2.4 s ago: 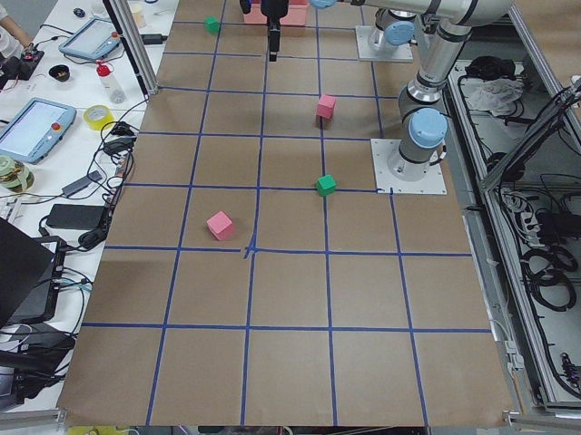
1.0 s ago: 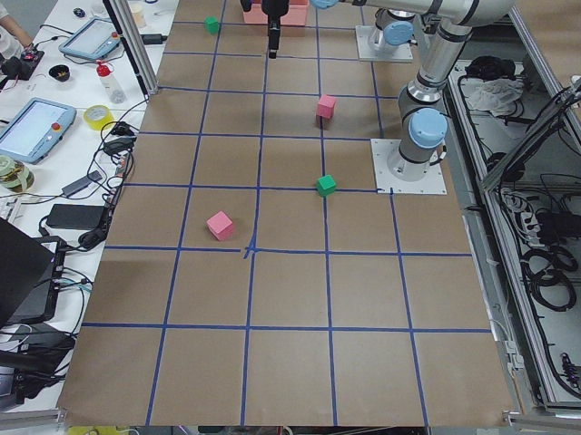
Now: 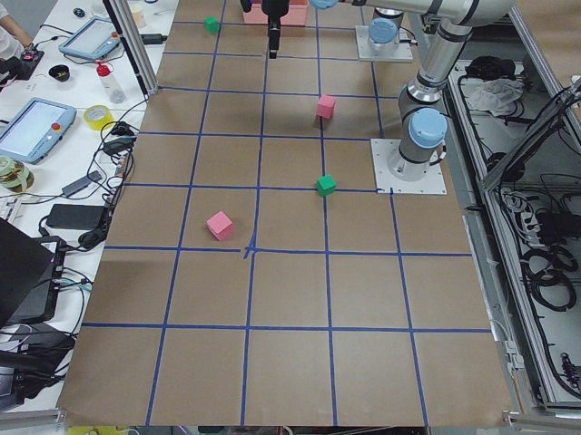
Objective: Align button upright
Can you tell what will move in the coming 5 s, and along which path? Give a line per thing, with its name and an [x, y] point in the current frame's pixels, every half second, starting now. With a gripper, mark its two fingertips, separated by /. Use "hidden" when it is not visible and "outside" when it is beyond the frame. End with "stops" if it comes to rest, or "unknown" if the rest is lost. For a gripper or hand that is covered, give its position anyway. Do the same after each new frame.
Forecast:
robot's right gripper: outside outside outside outside [279, 4]/outside [281, 11]/[282, 2] [284, 14]/[284, 6] [284, 13]/[284, 9] [281, 5]/[282, 2] outside outside

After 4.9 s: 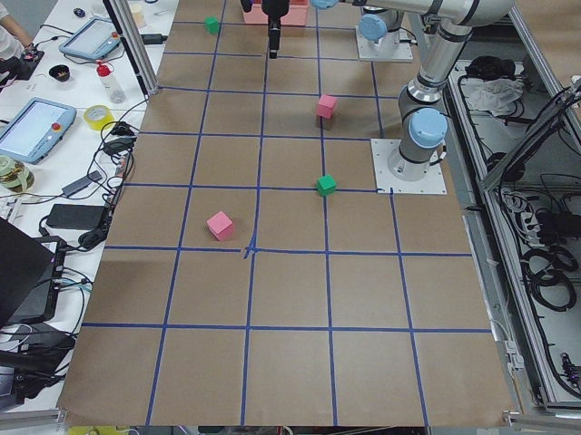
yellow-capped black push button: hidden hidden hidden [259, 27] [253, 48] [248, 63] [244, 73] [241, 84] [241, 88] [241, 91] [241, 93]
robot's right gripper: outside outside [260, 7]/[261, 3] [255, 29]/[255, 24] [247, 51]/[248, 47] [242, 65]/[243, 61] [239, 75]/[239, 72] [235, 86]/[236, 83] [235, 90]/[236, 87] stops

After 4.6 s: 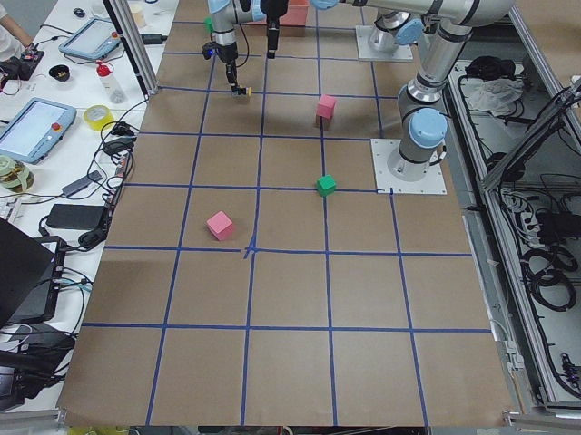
robot's left gripper: [271, 59]/[270, 41] [271, 59]/[270, 41] [271, 59]/[270, 41] [267, 64]/[266, 45] [262, 69]/[262, 50] [258, 72]/[258, 53] [254, 79]/[251, 59] [245, 88]/[244, 69] [240, 90]/[240, 73] [240, 93]/[240, 79] [243, 99]/[243, 85]
robot's right gripper: [236, 92]/[237, 89] [235, 92]/[237, 83] [242, 73]/[243, 62] [251, 40]/[252, 28] [261, 9]/outside outside outside outside outside stops

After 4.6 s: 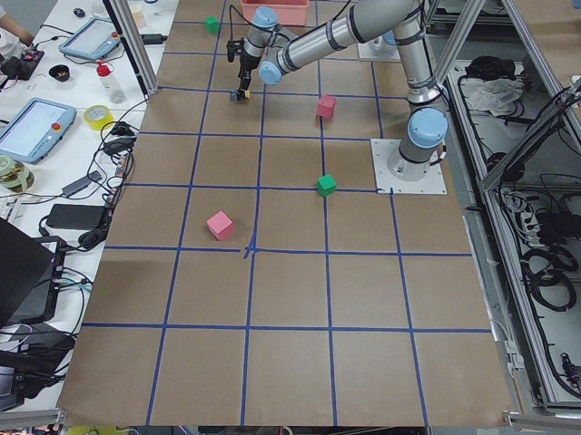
yellow-capped black push button: [240, 95] [240, 95] [240, 95] [240, 95] [240, 95] [240, 93] [240, 89] [240, 85] [240, 83] [241, 83] hidden
robot's left gripper: [240, 94]/[240, 80] [243, 100]/[243, 86] [245, 100]/[244, 86] [246, 100]/[246, 86] [246, 99]/[245, 88] [246, 98]/[245, 91] [245, 97]/[245, 91] [245, 91]/[245, 84] [247, 83]/[248, 76] [253, 89]/[253, 81] [260, 89]/[258, 80]

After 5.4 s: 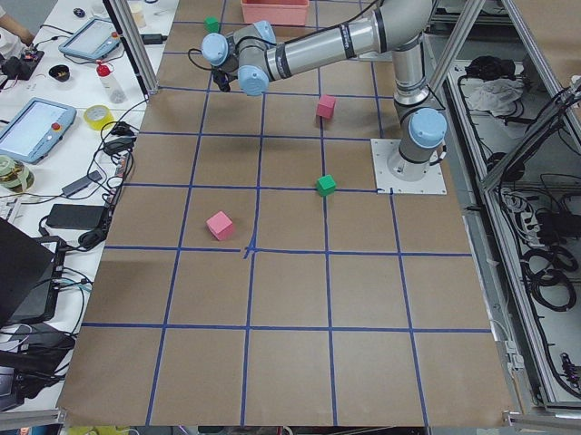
robot's left gripper: [260, 85]/[256, 77] [257, 87]/[250, 80] [255, 87]/[247, 82] [263, 91]/[254, 88] [269, 100]/[260, 97] [271, 104]/[262, 102] [272, 107]/[263, 104] [274, 112]/[265, 109] [278, 112]/[263, 107] [278, 111]/[257, 104] [279, 109]/[258, 102]

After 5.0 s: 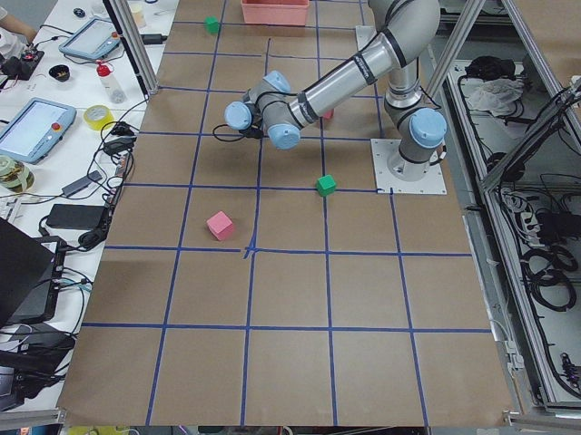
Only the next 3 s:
robot's left gripper: [279, 109]/[258, 102] [279, 100]/[258, 89] [284, 100]/[266, 84] [284, 92]/[272, 75] [277, 76]/[271, 59] [271, 58]/[268, 40] [264, 54]/[266, 36]

